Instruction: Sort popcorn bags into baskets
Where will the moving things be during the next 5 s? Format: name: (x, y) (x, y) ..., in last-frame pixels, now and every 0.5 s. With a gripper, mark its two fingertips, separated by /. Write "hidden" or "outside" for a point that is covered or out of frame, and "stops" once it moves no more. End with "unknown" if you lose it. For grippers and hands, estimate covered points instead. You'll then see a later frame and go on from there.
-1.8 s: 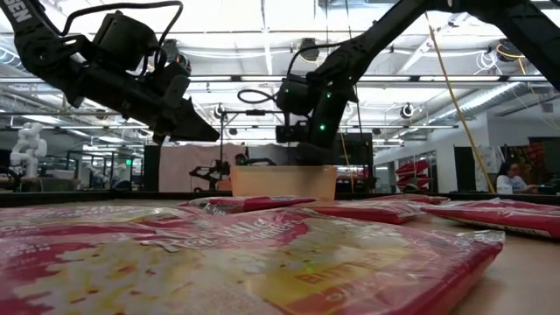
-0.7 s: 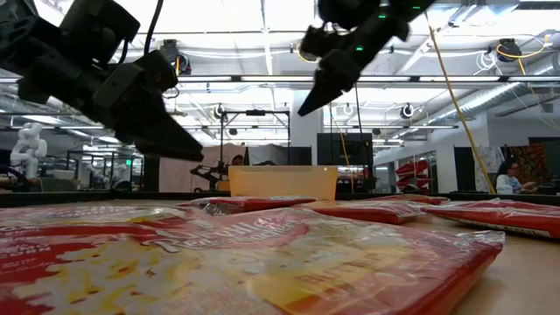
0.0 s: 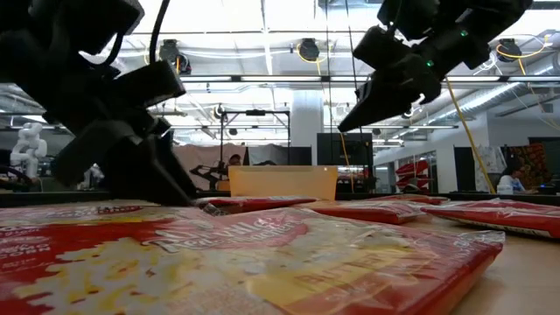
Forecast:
red popcorn bag: (248, 205) (260, 193) (296, 136) (297, 122) (297, 123) (306, 102) (310, 67) (303, 18) (292, 28) (281, 37) (271, 56)
robot's left gripper: (193, 190)/(185, 206) (193, 209)/(191, 213) (236, 119)/(236, 119) (244, 104)/(244, 104) (246, 107)/(246, 106) (254, 88)/(254, 88) (256, 56)/(260, 48) (255, 48)/(264, 36) (260, 22)/(261, 8) (258, 20)/(258, 19) (235, 73)/(235, 73)
robot's right gripper: (340, 128)/(340, 128) (334, 116)/(334, 116) (330, 119)/(329, 118) (316, 103)/(317, 99) (316, 102)/(315, 101) (302, 99)/(305, 99) (308, 76)/(309, 76) (301, 20)/(302, 20) outside outside (318, 67)/(323, 70)

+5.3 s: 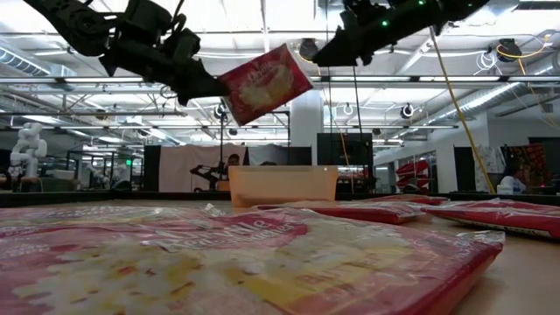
red popcorn bag: (264, 86) (264, 90) (279, 108) (292, 125) (293, 139) (291, 157) hidden hidden hidden hidden hidden
robot's left gripper: (229, 92)/(229, 92) (227, 97)/(227, 97) (224, 99)/(229, 96) (216, 105)/(229, 98) (222, 101)/(231, 96) (224, 100)/(232, 94) (226, 99)/(234, 92) (226, 99)/(234, 92) (226, 100)/(234, 94) (233, 89)/(240, 80) (234, 92)/(241, 84)
robot's right gripper: (313, 61)/(318, 65) (278, 67)/(282, 70) (284, 79)/(285, 80) (303, 107)/(304, 108) (301, 127)/(301, 127) (297, 150)/(299, 151) (297, 153)/(303, 156) (300, 149)/(308, 152) (295, 155)/(297, 156) (290, 161)/(290, 161) (299, 192)/(299, 192)

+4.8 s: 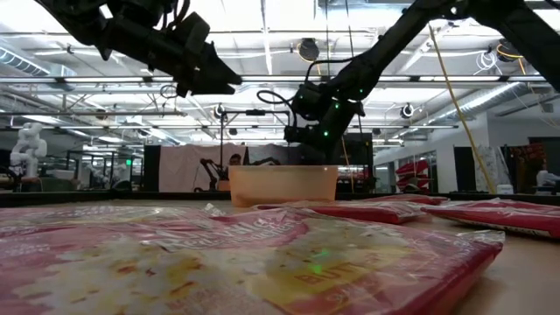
red popcorn bag: (101, 218) (101, 218) (101, 218) (101, 218) (101, 218) (175, 209) (207, 161) (239, 114) (270, 85) (287, 130) (287, 160)
red popcorn bag: (236, 265) (236, 265) (236, 265) (236, 265) (236, 265) (278, 270) stops
robot's left gripper: (234, 92)/(241, 84) (233, 96)/(239, 88) (202, 119)/(201, 105) (95, 178)/(62, 150) outside (67, 233)/(63, 232) (200, 132)/(200, 132) (221, 94)/(221, 95) (244, 78)/(244, 79) (260, 128)/(260, 128) (259, 149)/(259, 150)
robot's right gripper: (298, 191)/(298, 191) (294, 174)/(294, 174) (290, 131)/(290, 131) (306, 115)/(306, 115) (309, 111)/(309, 111) (307, 107)/(307, 107) (311, 122)/(310, 125) (329, 127)/(329, 128) (363, 115)/(362, 117) (369, 109)/(369, 110) (365, 103)/(366, 104)

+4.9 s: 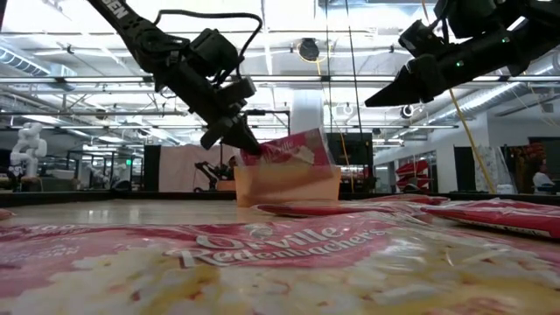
red popcorn bag: (399, 202) (399, 202) (399, 202) (399, 202) (399, 202) (398, 202) (393, 201) (393, 201) (384, 198) (368, 161) (342, 125)
robot's left gripper: (259, 150)/(259, 150) (263, 145)/(262, 151) (260, 119)/(263, 121) (256, 133)/(258, 133) (255, 136)/(258, 136) (257, 134)/(259, 134) (264, 124)/(266, 123) (265, 121)/(268, 121) (266, 120)/(268, 120) (266, 120)/(269, 119) (265, 111)/(273, 107)
robot's right gripper: (365, 103)/(366, 104) (365, 101)/(365, 102) (369, 125)/(371, 127) (410, 166)/(419, 168) (426, 182)/(451, 189) (408, 189)/(428, 204) (415, 195)/(417, 197) (409, 190)/(424, 203) (399, 201)/(400, 202) (384, 154)/(384, 154) (354, 92)/(354, 92)

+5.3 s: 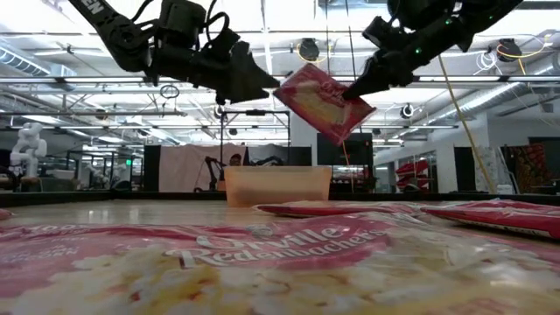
red popcorn bag: (325, 103) (299, 92) (275, 72) (259, 60) (264, 64) (276, 96) (281, 143) (285, 159) hidden hidden hidden
robot's left gripper: (269, 94)/(279, 85) (276, 77)/(277, 76) (244, 63)/(244, 63) (232, 50)/(232, 49) (231, 57)/(232, 53) (202, 93)/(213, 84) (204, 107)/(209, 101) (205, 105)/(210, 100) (205, 105)/(210, 100) (204, 108)/(208, 103) (201, 115)/(205, 110)
robot's right gripper: (343, 95)/(343, 95) (320, 86)/(320, 86) (321, 68)/(325, 74) (297, 50)/(298, 63) (286, 59)/(286, 60) (301, 84)/(301, 84) (298, 132)/(298, 132) (303, 149)/(303, 150) (300, 153)/(303, 157) (289, 156)/(292, 161) (300, 175)/(300, 175)

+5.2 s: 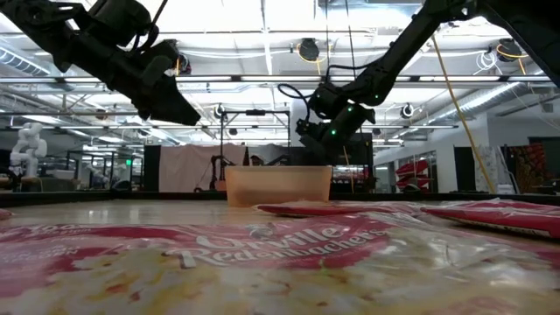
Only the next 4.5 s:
red popcorn bag: (3, 214) (3, 214) (3, 214) (3, 214) (3, 214) (2, 214) (13, 206) (86, 151) (180, 57) (193, 48)
robot's left gripper: (196, 123)/(199, 119) (191, 128)/(194, 123) (183, 136)/(185, 132) (151, 160)/(153, 156) (73, 177)/(56, 161) outside outside (121, 114)/(121, 114) (165, 11)/(164, 11) (189, 30)/(189, 30)
robot's right gripper: (299, 182)/(299, 182) (297, 173)/(297, 173) (298, 185)/(298, 185) (280, 144)/(280, 144) (270, 133)/(270, 133) (267, 148)/(267, 148) (253, 132)/(253, 132) (235, 91)/(234, 92) (226, 74)/(228, 69) (219, 44)/(220, 26)

